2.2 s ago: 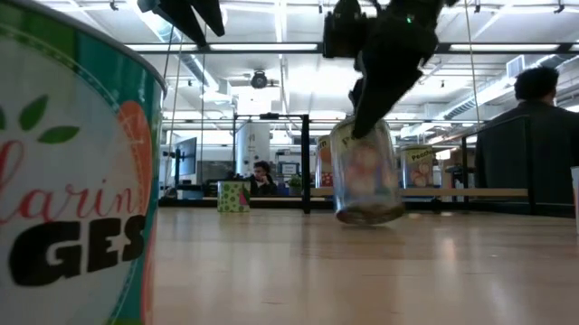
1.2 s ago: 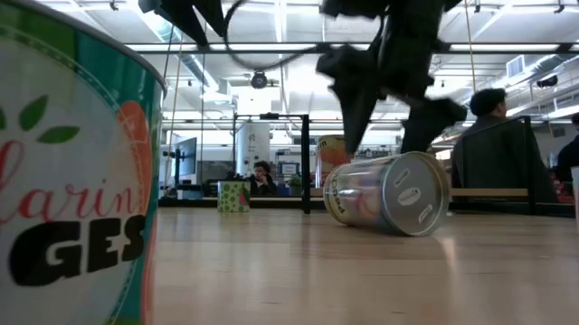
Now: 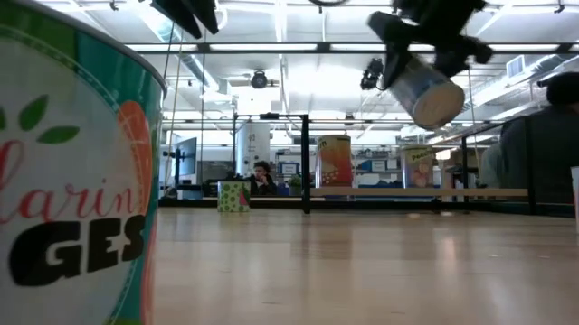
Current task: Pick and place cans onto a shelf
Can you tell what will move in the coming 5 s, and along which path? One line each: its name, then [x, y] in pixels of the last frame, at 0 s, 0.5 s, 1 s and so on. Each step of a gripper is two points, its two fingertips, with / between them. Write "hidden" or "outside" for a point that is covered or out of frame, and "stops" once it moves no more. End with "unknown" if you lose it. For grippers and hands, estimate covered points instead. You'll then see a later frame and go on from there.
peaches can: [423, 90] [443, 129] [441, 140] [440, 151] [438, 162] [435, 162] [431, 162] [424, 162] [420, 162] [419, 162] [425, 162]
robot's left gripper: [201, 37]/[217, 32] [213, 33]/[227, 25] [214, 33]/[226, 26] [215, 36]/[228, 30] [216, 36]/[229, 29] [216, 36]/[229, 29] [216, 36]/[230, 29] [223, 32]/[238, 23] stops
robot's right gripper: [385, 90]/[418, 96] [416, 113]/[450, 113] [425, 125]/[458, 127] [428, 145]/[469, 146] [407, 149]/[444, 147] [399, 146]/[434, 143] [404, 125]/[440, 126] [423, 135]/[440, 138] [417, 131]/[420, 131] [421, 143]/[422, 143] [426, 141]/[427, 142]

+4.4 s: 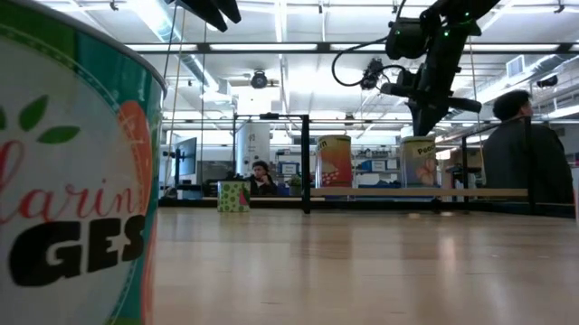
peaches can: [418, 162] [424, 162] [428, 162] stops
short teal and orange can: [576, 199] [576, 199] [576, 199] [576, 199] [576, 199] [576, 199] [576, 199] [576, 199] [576, 199] [576, 199] [548, 174]
robot's left gripper: [226, 30]/[239, 22] [226, 30]/[239, 22] [226, 30]/[239, 21] [225, 26]/[238, 15] [225, 26]/[239, 15] [225, 26]/[239, 15] [225, 26]/[239, 16] [231, 21]/[247, 8] [237, 15]/outside [237, 16]/outside [186, 34]/[191, 17]
robot's right gripper: [417, 143]/[418, 143] [428, 142]/[429, 142] [426, 141]/[427, 142] [429, 137]/[429, 137] [428, 140]/[429, 140] [428, 140]/[429, 140] [400, 86]/[401, 87] [498, 32]/[489, 43] outside/[557, 137] outside outside

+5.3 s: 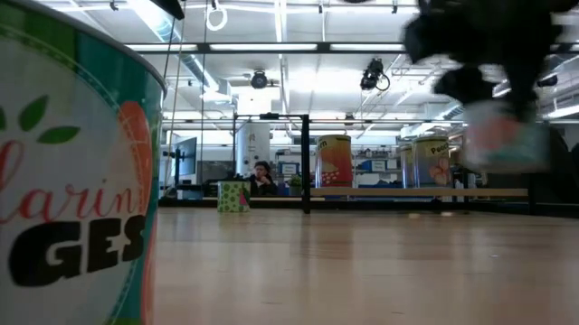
short teal and orange can: [505, 137] [393, 116] [378, 145] [377, 168] [378, 175] stops
robot's left gripper: [183, 19]/[188, 1] [194, 13]/outside [233, 10]/outside [226, 30]/[238, 19] [225, 31]/[237, 21] [225, 31]/[237, 21] [229, 24]/[238, 11] outside outside [251, 17]/outside [259, 25]/[271, 5]
robot's right gripper: [519, 126]/[485, 141] [394, 111]/[392, 114] [380, 141]/[377, 139] [377, 163]/[375, 162] [376, 166]/[373, 163] [372, 144]/[372, 142] [374, 60]/[374, 73] outside outside outside outside

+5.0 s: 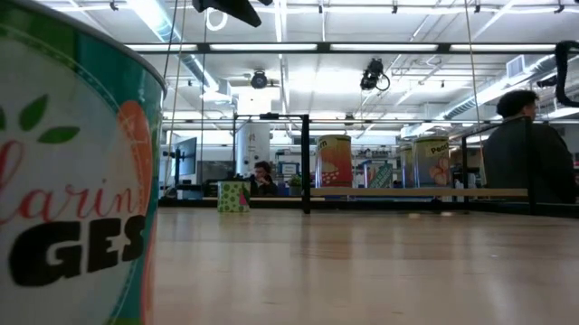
short pink and blue can: hidden hidden [399, 131] [392, 152] [387, 164] [386, 167] [386, 170] [385, 172] stops
robot's left gripper: [259, 25]/[271, 5] [242, 17]/outside [221, 20]/[228, 5] [217, 17]/outside [217, 19]/[225, 3] [217, 19]/[225, 3] [216, 20]/[226, 1] [212, 11]/outside [213, 11]/outside [226, 7]/outside [230, 51]/[240, 42]
robot's right gripper: outside outside/[575, 133] [408, 140]/[395, 137] [400, 152]/[389, 151] [396, 166]/[385, 165] [398, 164]/[387, 161] [380, 150]/[379, 146] [382, 156]/[374, 151] [389, 164]/[377, 156] [394, 140]/[380, 135] [371, 34]/[375, 41]

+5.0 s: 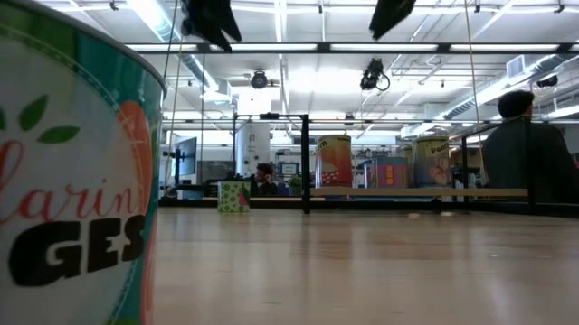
green dotted peas can: [233, 197] [233, 197] [236, 196] [244, 193] [256, 195] [264, 198] [264, 198] [264, 198] [264, 198] [318, 93] [425, 88]
robot's left gripper: [230, 51]/[240, 42] [221, 145]/[235, 137] [228, 179]/[244, 177] [233, 187]/[250, 185] [261, 181]/[267, 184] [272, 144]/[276, 150] [182, 109]/[183, 114] [161, 114]/[165, 117] [166, 112]/[170, 114] [187, 102]/[195, 98] [221, 74]/[235, 56]
robot's right gripper: [371, 34]/[375, 41] outside/[387, 14] [362, 18]/[366, 27] [350, 19]/[355, 30] [349, 7]/[348, 22] [341, 29]/[330, 51] [278, 107]/[279, 113] [249, 164]/[255, 166] [254, 197]/[260, 199] [309, 92]/[307, 104] [422, 85]/[413, 86]

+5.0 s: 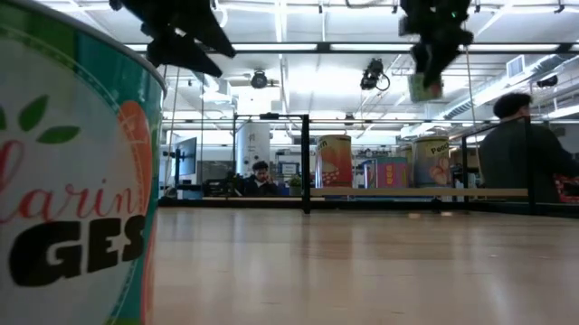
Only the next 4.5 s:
green dotted peas can: [425, 88] [437, 105] [443, 117] [445, 126] [455, 150] [456, 165] [452, 173] stops
robot's left gripper: [221, 74]/[235, 56] [234, 66]/[248, 52] [234, 72]/[248, 62] [236, 69]/[247, 65] [229, 84]/[241, 84] [228, 93]/[239, 94] stops
robot's right gripper: [422, 85]/[413, 86] [436, 119]/[437, 117] [430, 117]/[455, 115] [440, 124]/[462, 128] [455, 148]/[473, 151] [454, 163]/[469, 166] [447, 166]/[463, 171] [450, 168]/[469, 170] stops

